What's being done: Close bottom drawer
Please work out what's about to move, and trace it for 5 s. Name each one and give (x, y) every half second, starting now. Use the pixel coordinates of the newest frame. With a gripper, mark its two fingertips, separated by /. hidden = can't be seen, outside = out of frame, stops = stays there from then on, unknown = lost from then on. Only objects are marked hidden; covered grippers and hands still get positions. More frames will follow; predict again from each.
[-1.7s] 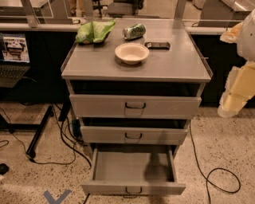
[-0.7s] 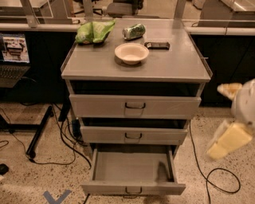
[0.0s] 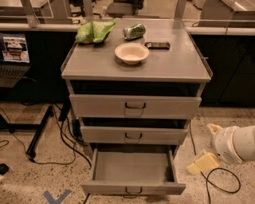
white robot gripper with yellow fingers: (208, 126)/(189, 171) (199, 133)/(189, 158) (193, 142)/(192, 146) (190, 152)/(190, 155) (187, 166)/(187, 169) (184, 179)/(184, 181) (183, 182)/(183, 184) (183, 185)/(183, 187) (183, 187)/(183, 190) (181, 196)/(181, 198) (174, 197)/(174, 200)

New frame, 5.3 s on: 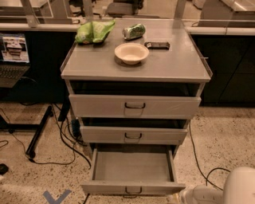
grey drawer with dark handle: (133, 170) (134, 166) (133, 161) (133, 156) (133, 154) (133, 154) (133, 153) (133, 151) stops
white robot gripper with yellow fingers: (167, 196)/(167, 199) (167, 190)/(167, 192) (165, 182)/(165, 185) (166, 174)/(166, 176) (167, 171)/(167, 174) (164, 167)/(164, 169) (162, 163)/(162, 165) (161, 158)/(161, 161) (164, 162)/(164, 164) (170, 172)/(170, 174) (173, 177)/(173, 179)

